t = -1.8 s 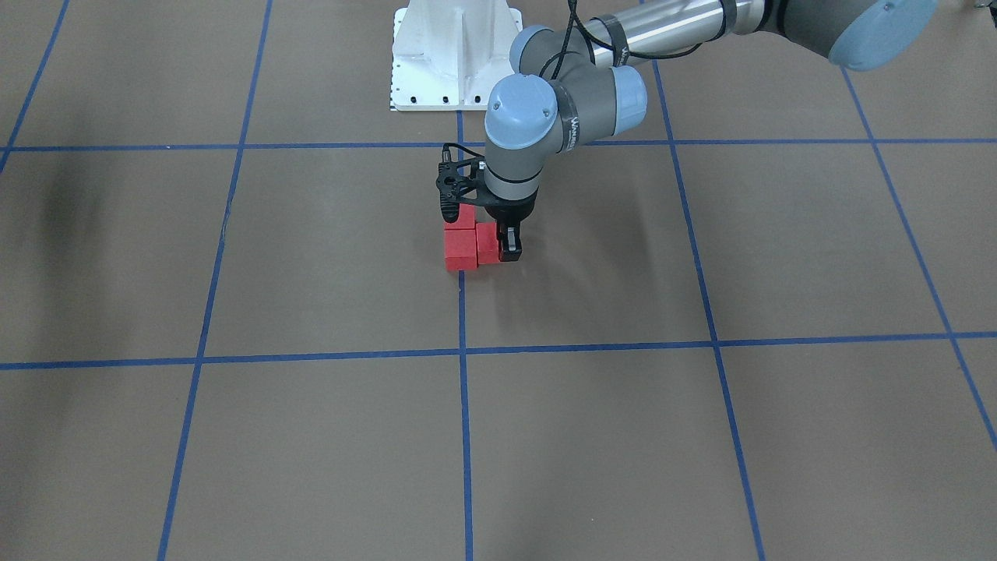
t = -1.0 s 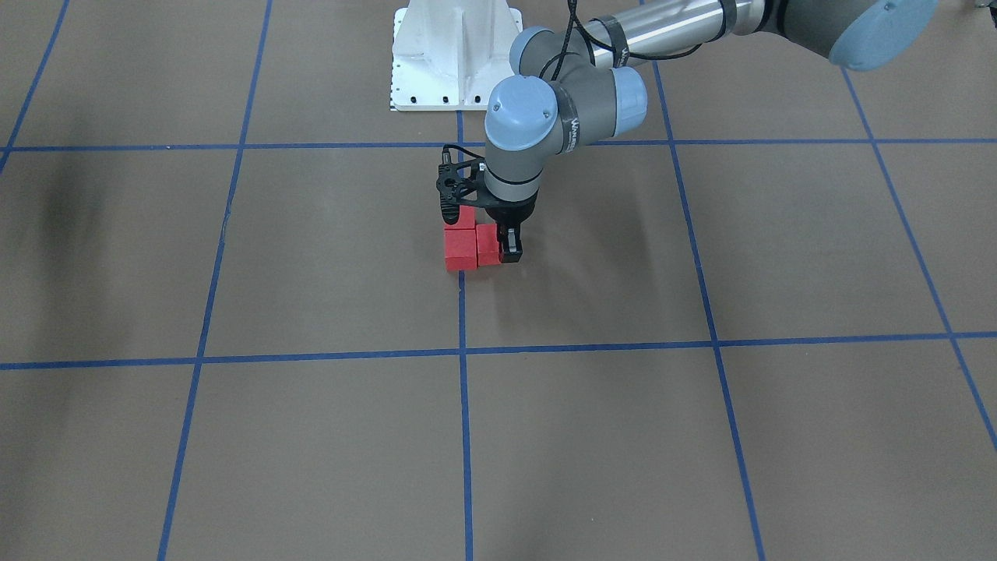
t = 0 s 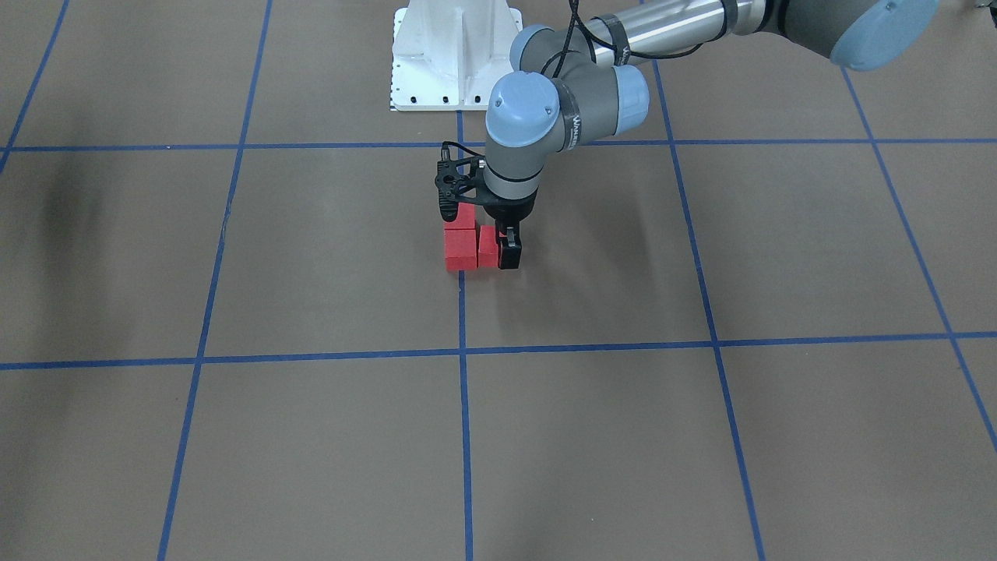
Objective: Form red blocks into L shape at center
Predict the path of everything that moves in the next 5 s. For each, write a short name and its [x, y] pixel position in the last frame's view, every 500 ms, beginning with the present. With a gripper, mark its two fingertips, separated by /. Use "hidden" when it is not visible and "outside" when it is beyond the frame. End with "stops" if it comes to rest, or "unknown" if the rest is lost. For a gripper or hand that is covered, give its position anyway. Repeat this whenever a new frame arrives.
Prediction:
robot's left gripper: [503, 265]/[499, 219] [509, 265]/[503, 217] [654, 329]/[625, 277] [891, 344]/[828, 301] outside outside outside outside outside stops

